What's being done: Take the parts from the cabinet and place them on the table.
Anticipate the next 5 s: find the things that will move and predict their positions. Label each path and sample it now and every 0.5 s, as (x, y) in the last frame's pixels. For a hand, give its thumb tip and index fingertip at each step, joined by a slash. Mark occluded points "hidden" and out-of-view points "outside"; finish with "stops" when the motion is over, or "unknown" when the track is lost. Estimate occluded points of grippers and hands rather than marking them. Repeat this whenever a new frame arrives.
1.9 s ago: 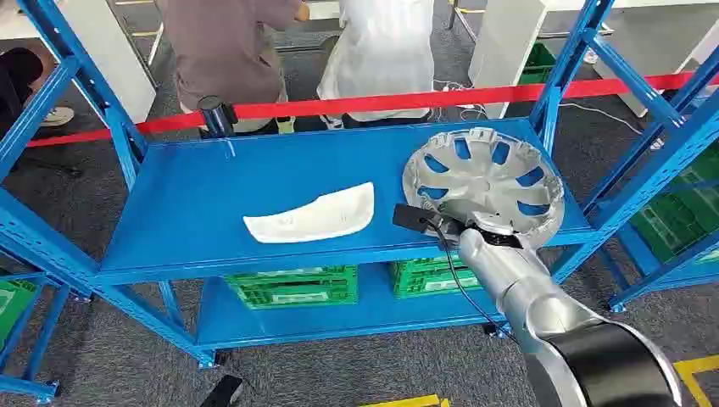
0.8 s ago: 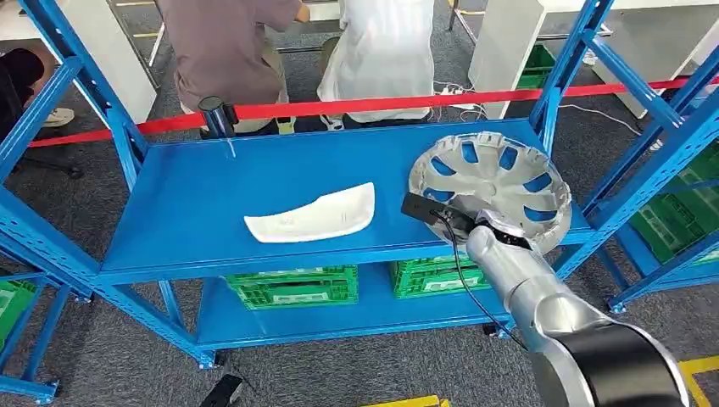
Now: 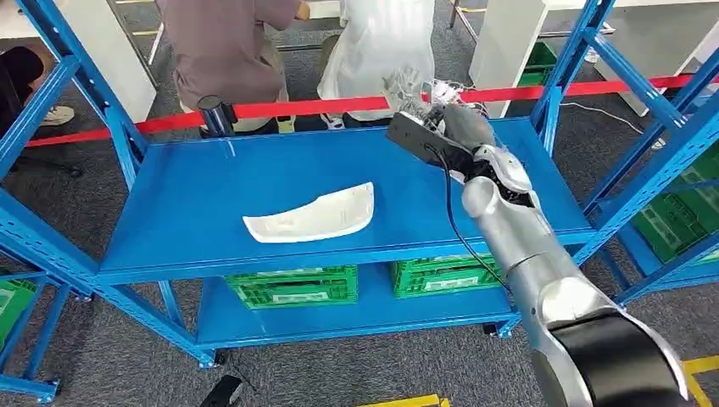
silver wheel hubcap: (438, 114) (421, 73) (404, 41) (390, 42) (376, 43) (370, 45) (364, 49) (321, 54) (326, 60) (320, 63) (331, 71)
right robot hand: (422, 119)/(431, 108) (402, 100)/(413, 83) (384, 87)/(395, 64) (373, 94)/(382, 71) (362, 102)/(369, 77) (355, 106)/(361, 82) (353, 110)/(357, 85) (351, 116)/(354, 92) (346, 119)/(348, 96) (346, 124)/(349, 99) (352, 129)/(354, 106)

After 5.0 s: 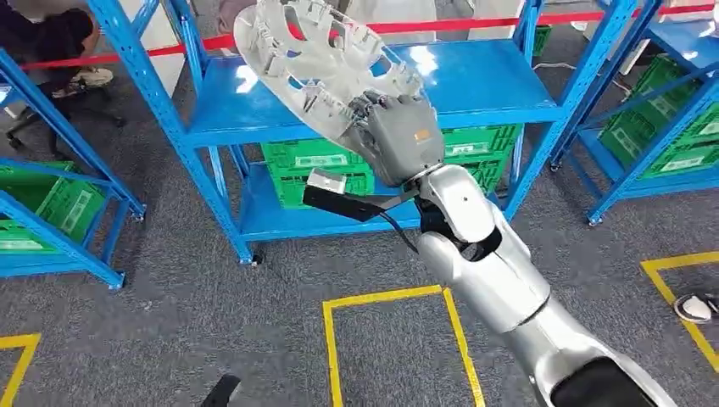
silver wheel hubcap: (331, 71) (339, 65) (333, 54) (324, 49) (322, 52) (320, 55) (318, 52) (340, 64) (328, 68) (331, 64) (322, 67)
right robot hand: (352, 129)/(354, 106) (361, 126)/(365, 102) (359, 113)/(363, 89) (353, 106)/(356, 82) (350, 109)/(352, 85) (347, 112)/(348, 87) (348, 110)/(349, 85) (349, 117)/(351, 93) stops

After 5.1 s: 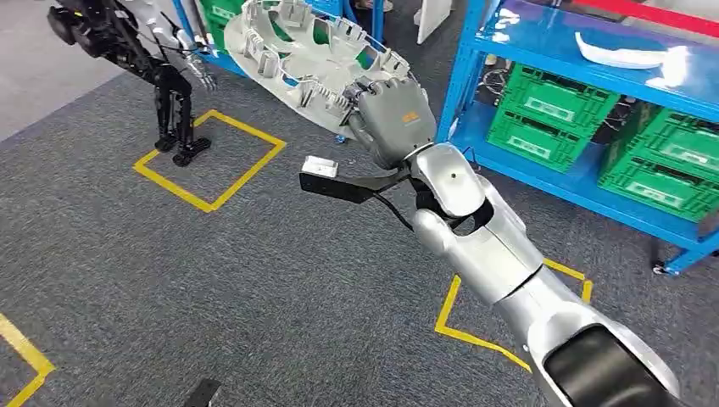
robot's right hand: (386, 119) (386, 118) (388, 117) (389, 118) (388, 121) (380, 123) (375, 124) (371, 120) (371, 117) stops

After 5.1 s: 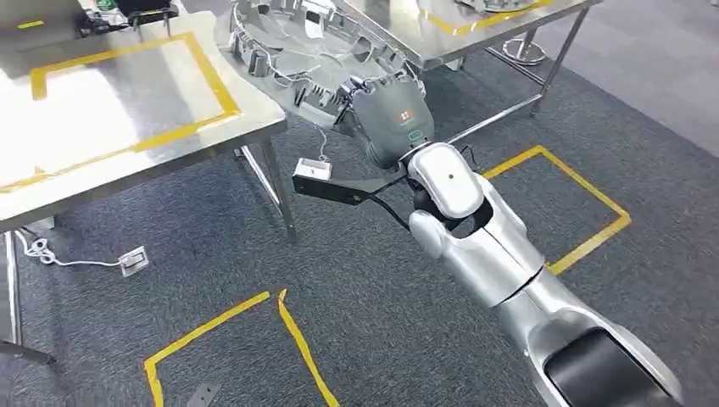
silver wheel hubcap: (321, 64) (327, 66) (323, 75) (324, 72) (320, 69) (325, 68) (337, 71) (327, 85) (337, 85) (338, 81) (338, 104)
right robot hand: (347, 111)/(345, 87) (343, 114)/(340, 88) (347, 124)/(346, 98) (347, 122)/(345, 97) (349, 119)/(348, 94) (353, 120)/(352, 95) (354, 121)/(353, 97) (359, 133)/(359, 108) (362, 135)/(361, 111) (362, 127)/(361, 103) (359, 129)/(357, 91)

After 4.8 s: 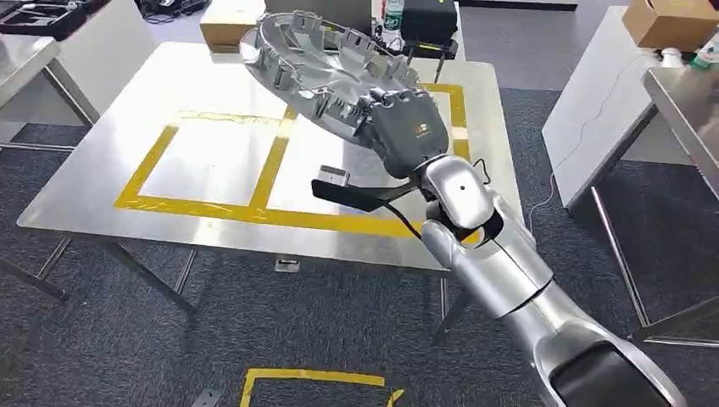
silver wheel hubcap: (334, 81) (344, 138) (346, 179) (339, 178) (322, 163) (324, 145) (330, 121) (351, 100) (354, 83) (367, 71) (380, 59)
right robot hand: (363, 125)/(363, 100) (354, 136)/(349, 76) (342, 139)/(355, 52) (348, 103)/(375, 23) (350, 102)/(378, 19) (359, 94)/(388, 10) (365, 92)/(395, 11) (373, 99)/(401, 19) (377, 108)/(408, 34) (386, 113)/(418, 41) (395, 117)/(428, 49)

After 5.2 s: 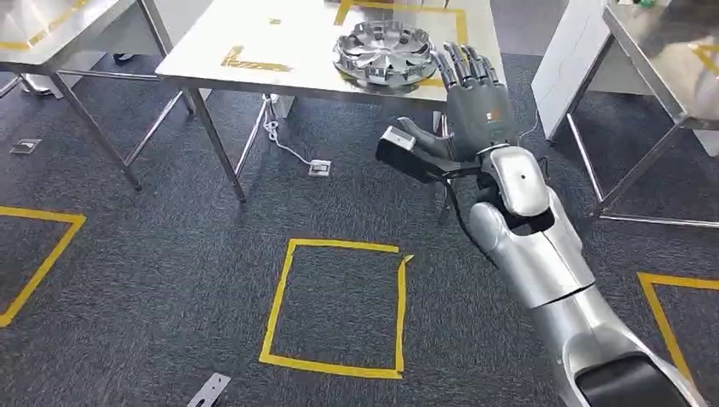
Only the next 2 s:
right robot hand: (399, 119)/(433, 52) (446, 257)/(482, 214) (484, 367)/(521, 344) outside outside

